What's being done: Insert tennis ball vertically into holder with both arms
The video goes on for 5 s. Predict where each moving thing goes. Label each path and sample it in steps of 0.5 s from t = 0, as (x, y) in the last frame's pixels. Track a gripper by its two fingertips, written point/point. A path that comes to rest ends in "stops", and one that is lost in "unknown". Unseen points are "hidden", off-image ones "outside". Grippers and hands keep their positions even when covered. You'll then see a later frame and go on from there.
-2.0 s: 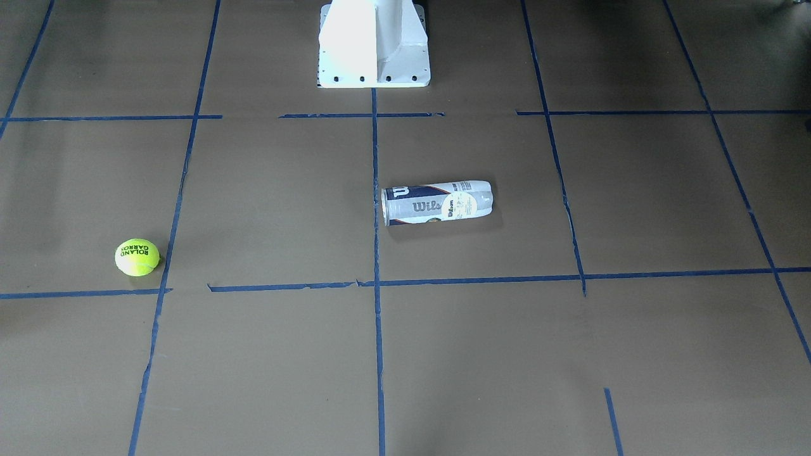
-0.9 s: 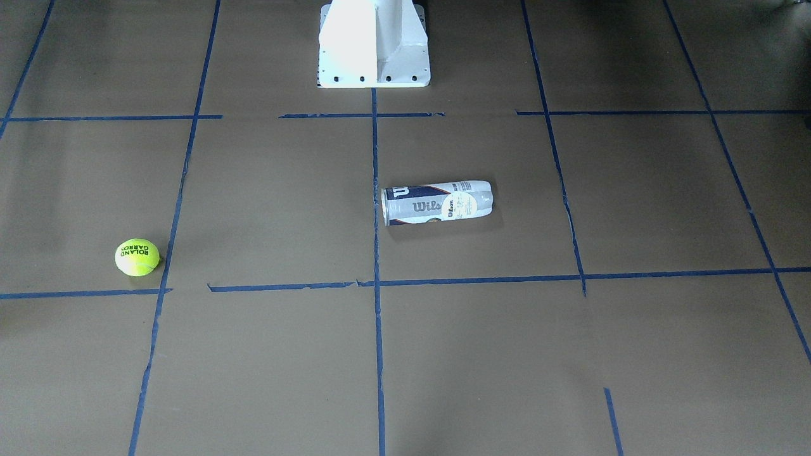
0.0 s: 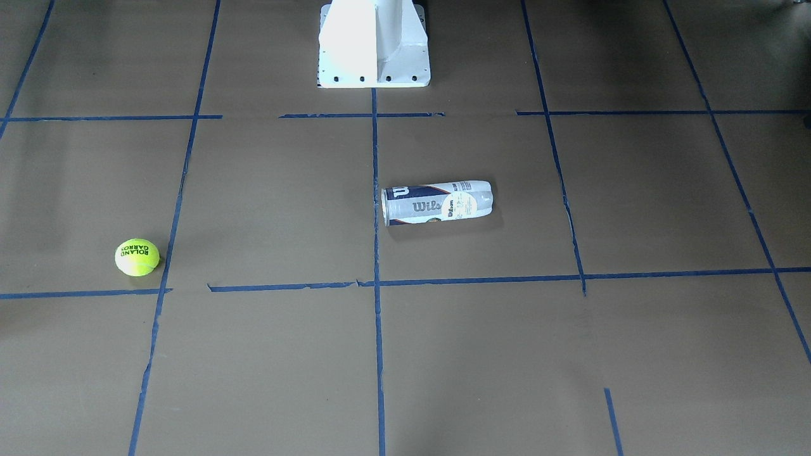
robot's left gripper: outside/(807, 125) outside/(770, 134) (730, 188)/(687, 158) (623, 204)/(586, 163) (512, 197)/(482, 154) (446, 202)/(425, 163) (428, 210)/(417, 174) (412, 216)/(406, 182) (406, 213)/(400, 180) (407, 216)/(400, 184) (409, 223)/(403, 191)
robot's right gripper: outside outside outside outside outside outside outside outside outside outside (9, 206)/outside

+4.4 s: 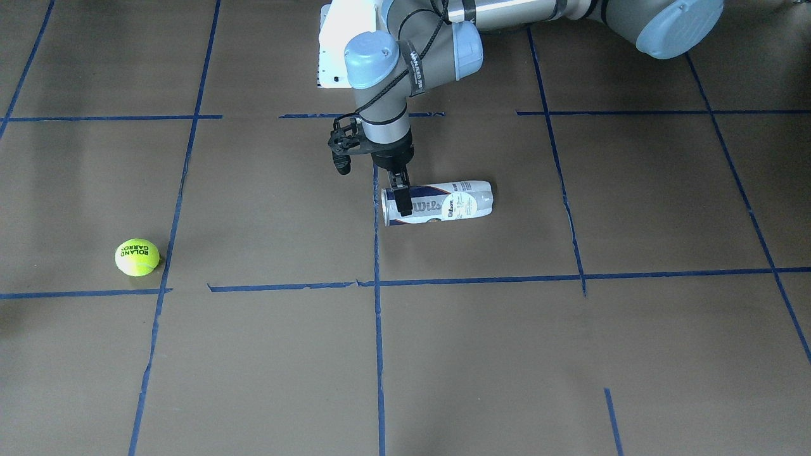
white tennis ball can: (437, 203) (437, 203) (437, 203) (429, 204) (413, 203) (388, 190) (377, 185) stops
robot's left gripper: (407, 216)/(400, 183) (409, 223)/(402, 190) (411, 225)/(404, 193) (409, 225)/(403, 196) (383, 224)/(377, 200) (366, 209)/(350, 184) (368, 196)/(344, 167) (378, 201)/(352, 171) (387, 201)/(361, 172) stops
robot's right gripper: outside (3, 203)/outside (48, 228)/outside (62, 234)/(11, 248) (63, 234)/(11, 248) (71, 240)/(19, 252) (95, 248)/(43, 257) (121, 253)/(69, 261) (147, 251)/(96, 261) (162, 250)/(113, 260) (160, 253)/(120, 261)

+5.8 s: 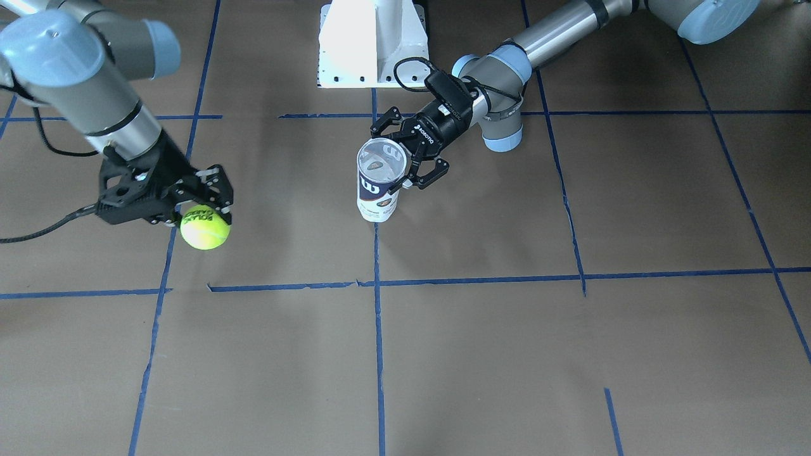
yellow tennis ball: (205, 227) (256, 195) (307, 162) (357, 130) (369, 142) (375, 155) hidden hidden hidden hidden hidden
robot's right gripper: (229, 222)/(193, 232) (300, 168)/(262, 176) (359, 135)/(322, 142) (382, 126)/(346, 133) (392, 134)/(355, 140) (399, 134)/(349, 142) (387, 135)/(333, 143) (251, 186)/(194, 191) (57, 265)/outside outside outside

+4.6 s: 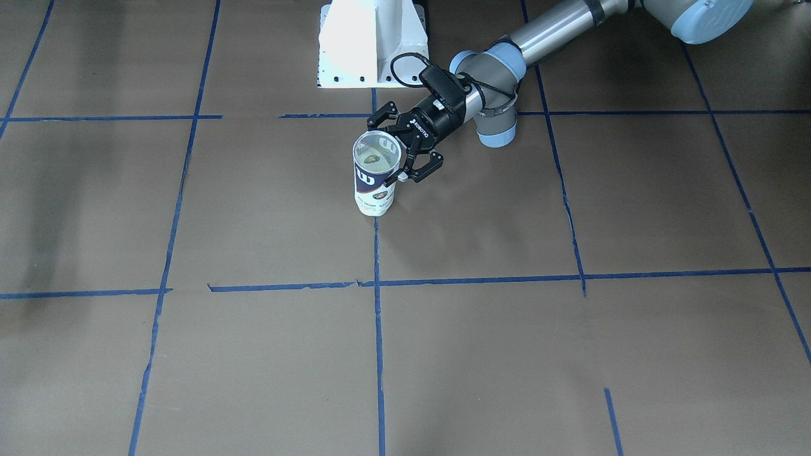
yellow tennis ball: hidden hidden hidden hidden (32, 263) (125, 227) (290, 161) (372, 137) (375, 152) (377, 168) (376, 171)
robot's right gripper: outside outside outside outside (32, 278)/outside (272, 131)/(232, 137) (372, 115)/(335, 121) (397, 128)/(360, 133) (396, 129)/(354, 134) (399, 124)/(346, 130) (361, 130)/(307, 138)

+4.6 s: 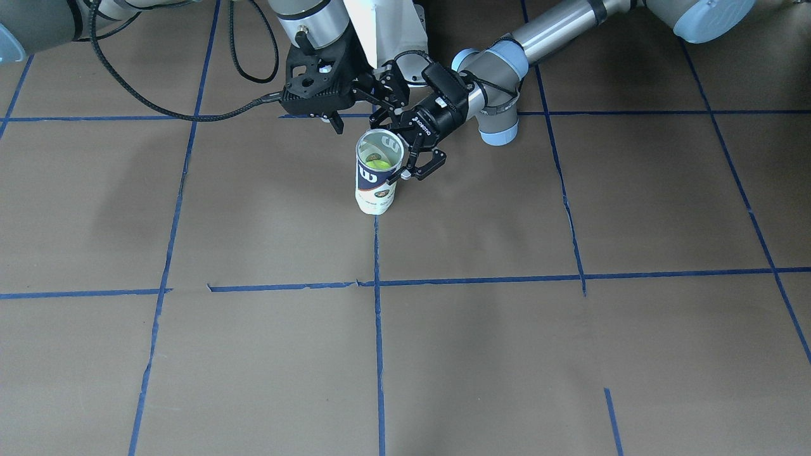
robot's left gripper: (385, 182)/(359, 152) (386, 182)/(358, 149) (385, 171)/(353, 133) (378, 155)/(345, 114) (400, 172)/(361, 130) (494, 232)/(447, 192) (631, 291)/(578, 257) (747, 306)/(690, 286) outside/(768, 274) outside outside
robot's right gripper: (396, 123)/(343, 130) (353, 133)/(300, 141) (344, 137)/(290, 145) (324, 140)/(269, 148) (263, 164)/(208, 171) (216, 183)/(159, 190) (153, 199)/(93, 205) (64, 214)/outside outside outside outside

